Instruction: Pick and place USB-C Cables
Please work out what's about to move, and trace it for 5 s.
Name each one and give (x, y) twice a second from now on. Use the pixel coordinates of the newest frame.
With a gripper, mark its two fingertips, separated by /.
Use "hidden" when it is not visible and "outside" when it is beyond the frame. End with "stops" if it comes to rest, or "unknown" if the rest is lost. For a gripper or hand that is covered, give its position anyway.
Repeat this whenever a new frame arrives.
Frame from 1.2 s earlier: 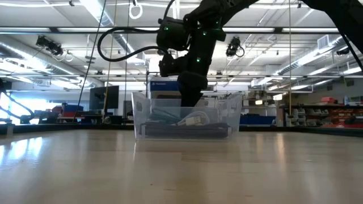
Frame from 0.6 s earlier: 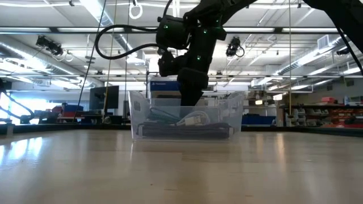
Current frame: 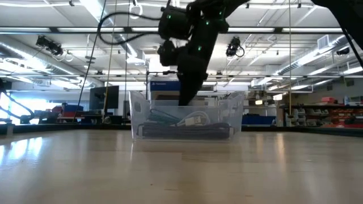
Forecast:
robot's left gripper: outside (114, 25)/(107, 21) (157, 21)/(157, 20) (149, 7)/(149, 6) (114, 30)/(114, 30) (101, 58)/(101, 58) (104, 59)/(103, 59) (105, 60)/(104, 60) (98, 54)/(98, 53) (95, 61)/(95, 61) (96, 61)/(95, 61)
robot's right gripper: (180, 108)/(181, 108) (202, 36)/(202, 40) (233, 25)/(231, 31) (255, 12)/(254, 13) (270, 40)/(270, 40) (278, 60)/(278, 60) (274, 47)/(274, 47) (270, 47)/(270, 47) (278, 37)/(278, 38) (275, 44)/(275, 44) (275, 44)/(275, 44)

